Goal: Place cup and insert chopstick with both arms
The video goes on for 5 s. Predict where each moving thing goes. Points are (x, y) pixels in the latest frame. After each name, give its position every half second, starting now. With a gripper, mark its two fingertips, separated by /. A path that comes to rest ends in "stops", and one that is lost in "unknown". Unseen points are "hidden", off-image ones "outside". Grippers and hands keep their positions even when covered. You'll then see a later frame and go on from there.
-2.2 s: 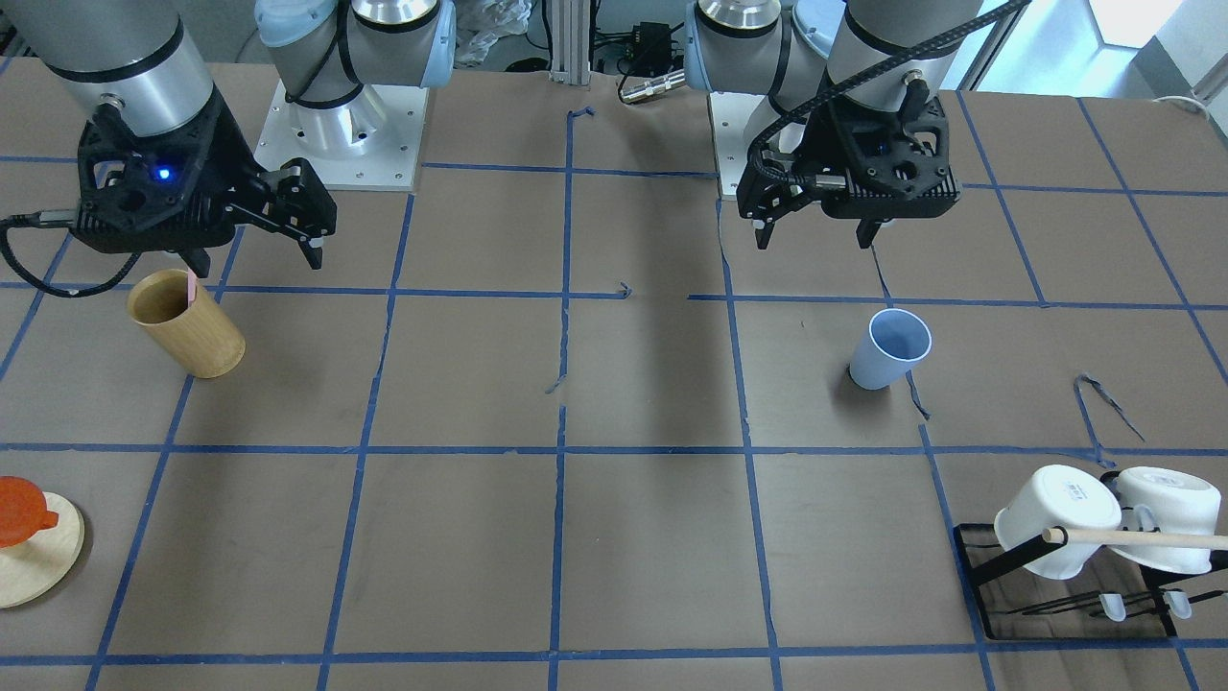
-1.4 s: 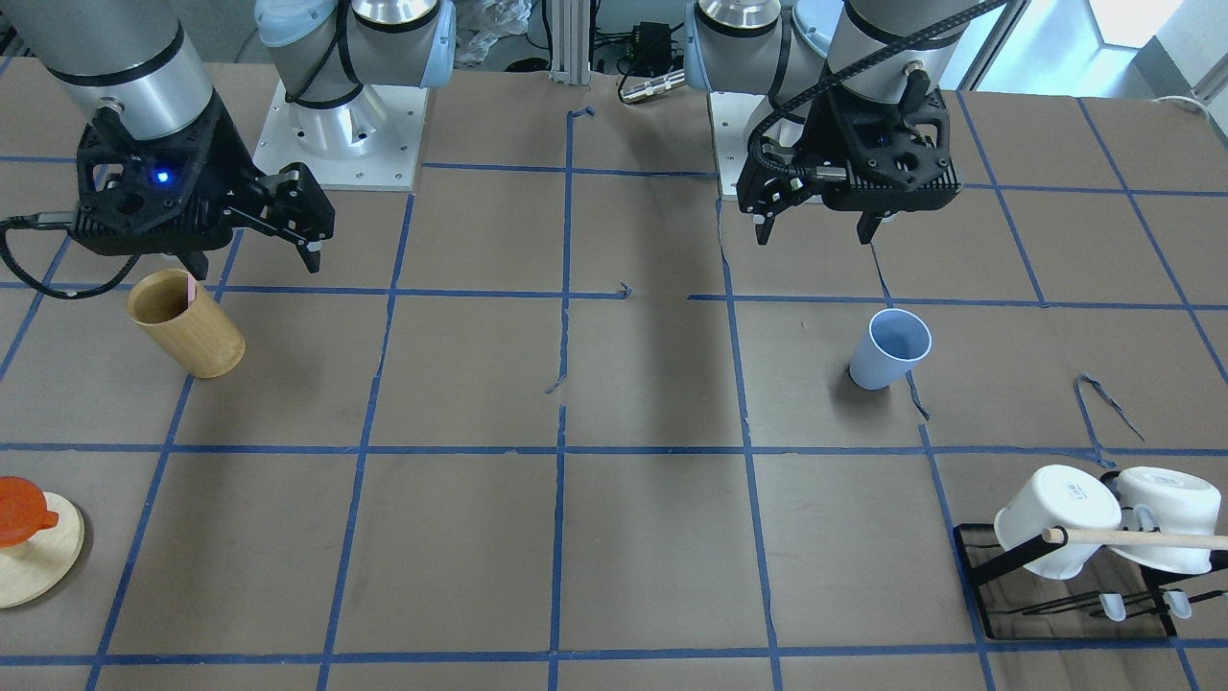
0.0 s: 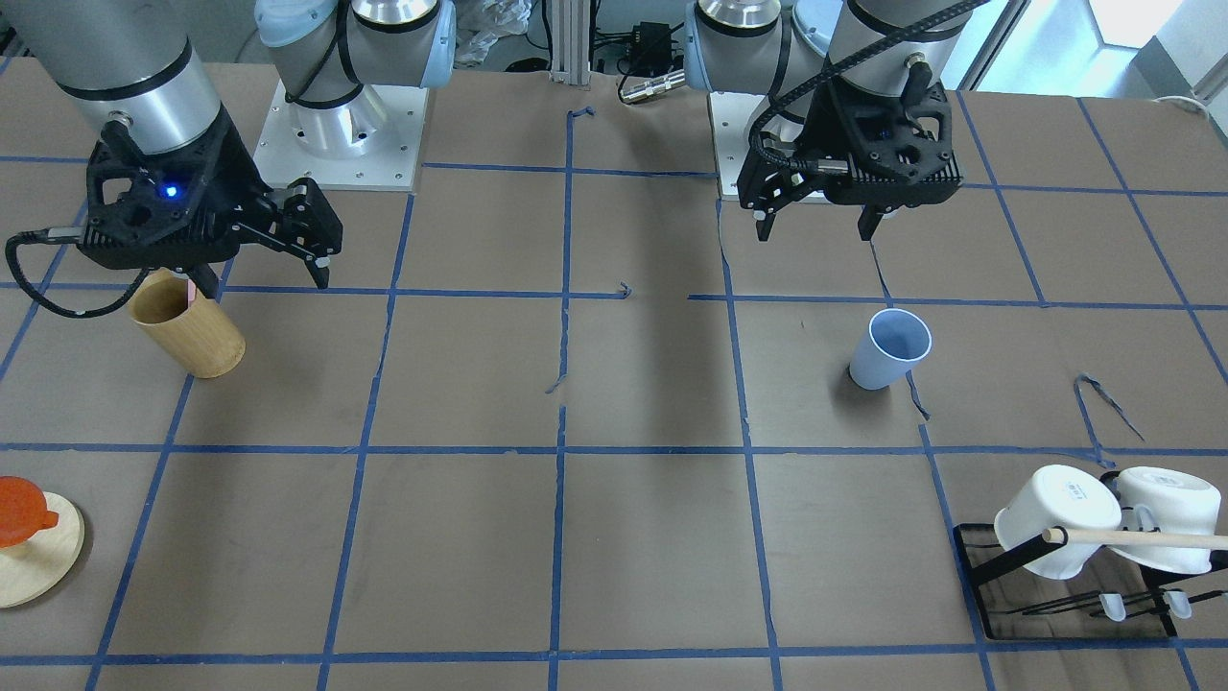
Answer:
light blue cup: (890, 349) (890, 349) (890, 349) (890, 349) (890, 349) (882, 355) (859, 369) (763, 369) (629, 360) (573, 353) (561, 348)
robot's left gripper: (857, 234)/(765, 235) (858, 234)/(766, 234) (856, 257)/(771, 259) (893, 315)/(820, 311) (890, 322)/(832, 317) (868, 332)/(856, 331) (854, 353)/(851, 353) (712, 361)/(708, 362) (580, 347)/(576, 348) (542, 334)/(539, 333) (579, 337)/(533, 335)

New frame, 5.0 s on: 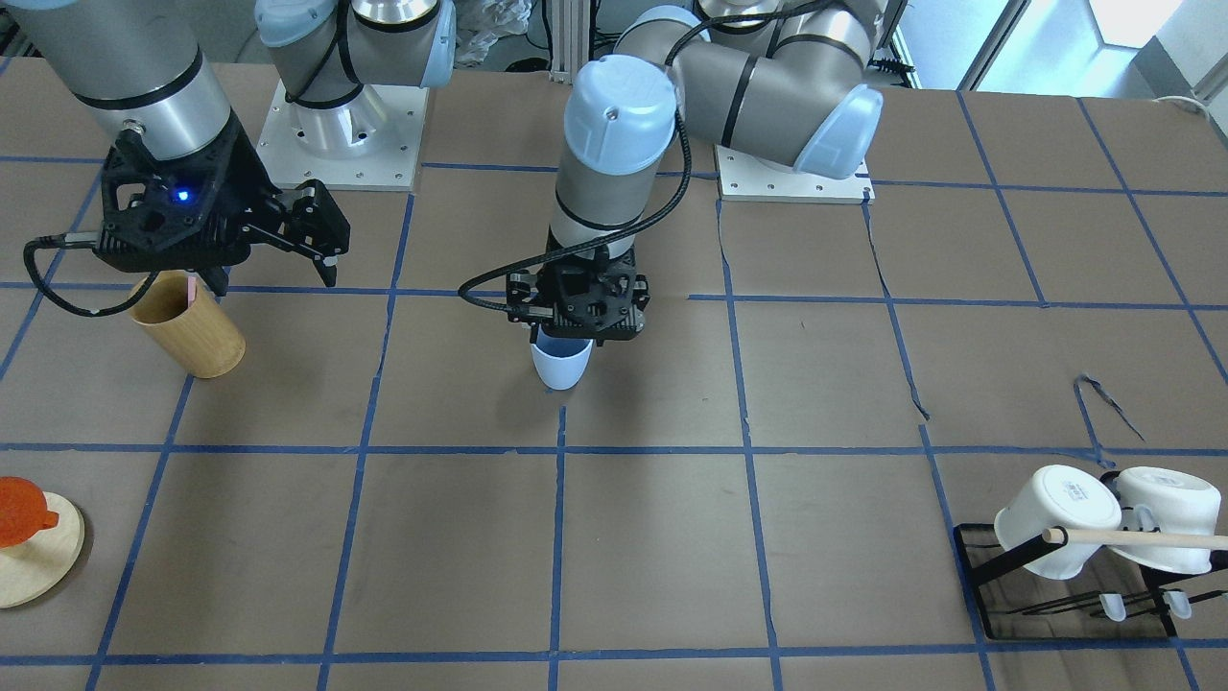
pink chopstick: (192, 311) (192, 311) (192, 311) (192, 311) (192, 311) (192, 311) (192, 311) (192, 311) (179, 301) (163, 290) (160, 271)
robot's left gripper: (589, 336)/(537, 334) (756, 292)/(669, 291) (834, 244)/(744, 246) (839, 242)/(749, 244) stops
robot's right gripper: (328, 279)/(228, 286) (323, 280)/(224, 288) (294, 272)/(191, 290) (218, 258)/(128, 303) (205, 232)/(144, 293) (202, 254)/(152, 316) (205, 259)/(165, 313) (199, 275)/(181, 299) (198, 276)/(190, 288) (187, 275)/(182, 281) (144, 238)/(138, 244)

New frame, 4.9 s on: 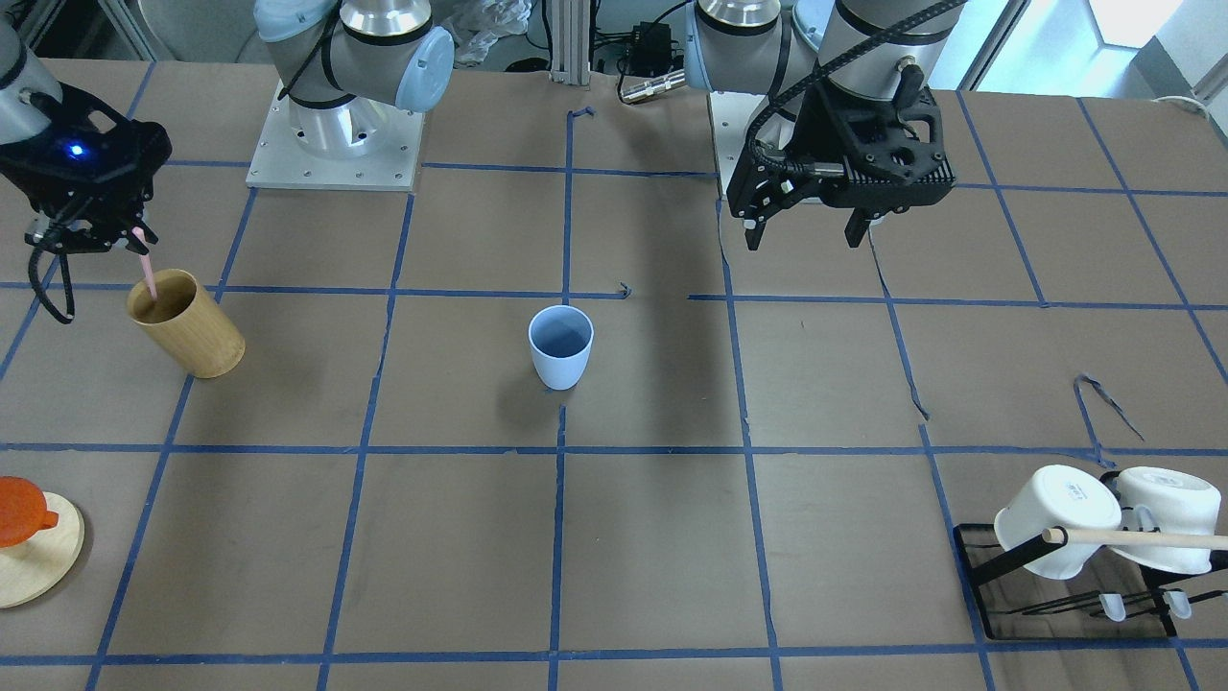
pink chopstick: (150, 280) (202, 238) (305, 234) (448, 260) (555, 284) (558, 300) (561, 316) (563, 328) (565, 336) (571, 352) (572, 355)
robot's right gripper: (156, 249)/(151, 256) (154, 201)/(146, 208) (324, 179)/(315, 185) (495, 197)/(487, 202) (560, 246)/(553, 251) (569, 264)/(562, 269) (571, 281)/(564, 286) (569, 291)/(563, 295) (574, 291)/(568, 295) (587, 281)/(560, 302) (571, 258)/(497, 301)

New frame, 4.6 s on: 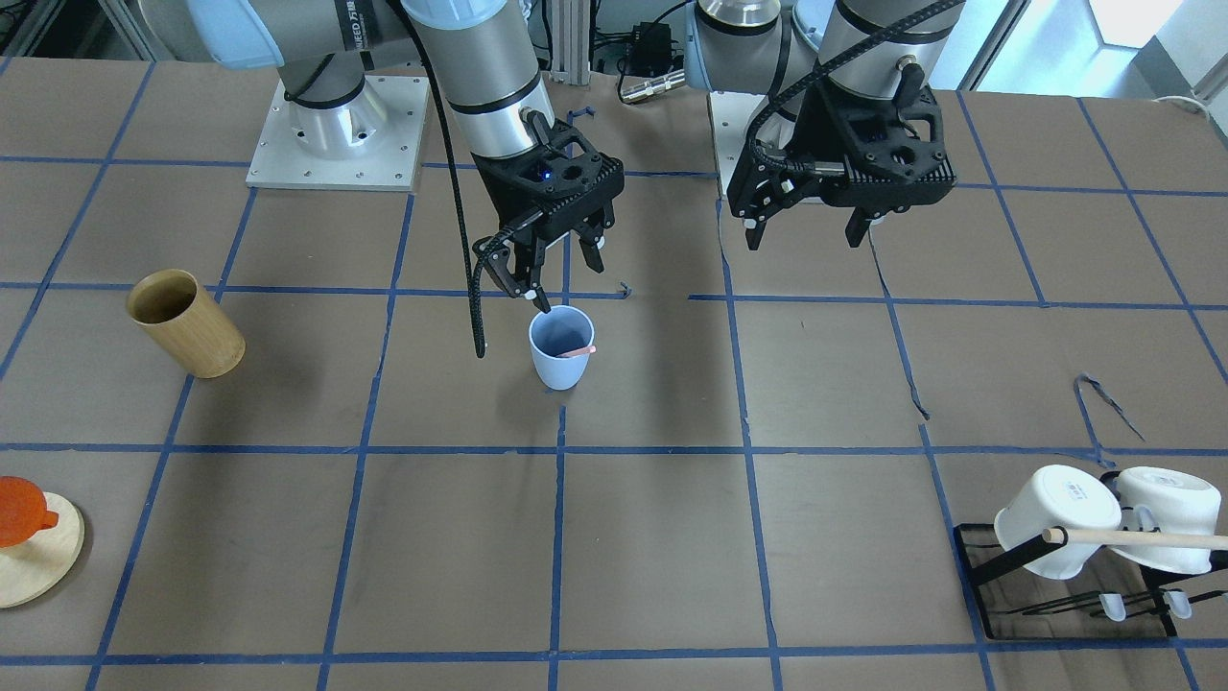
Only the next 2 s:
robot's right gripper: (590, 275)/(553, 304) (547, 260)/(466, 301) (388, 273)/(289, 294) (356, 270)/(255, 277) (354, 263)/(253, 268)

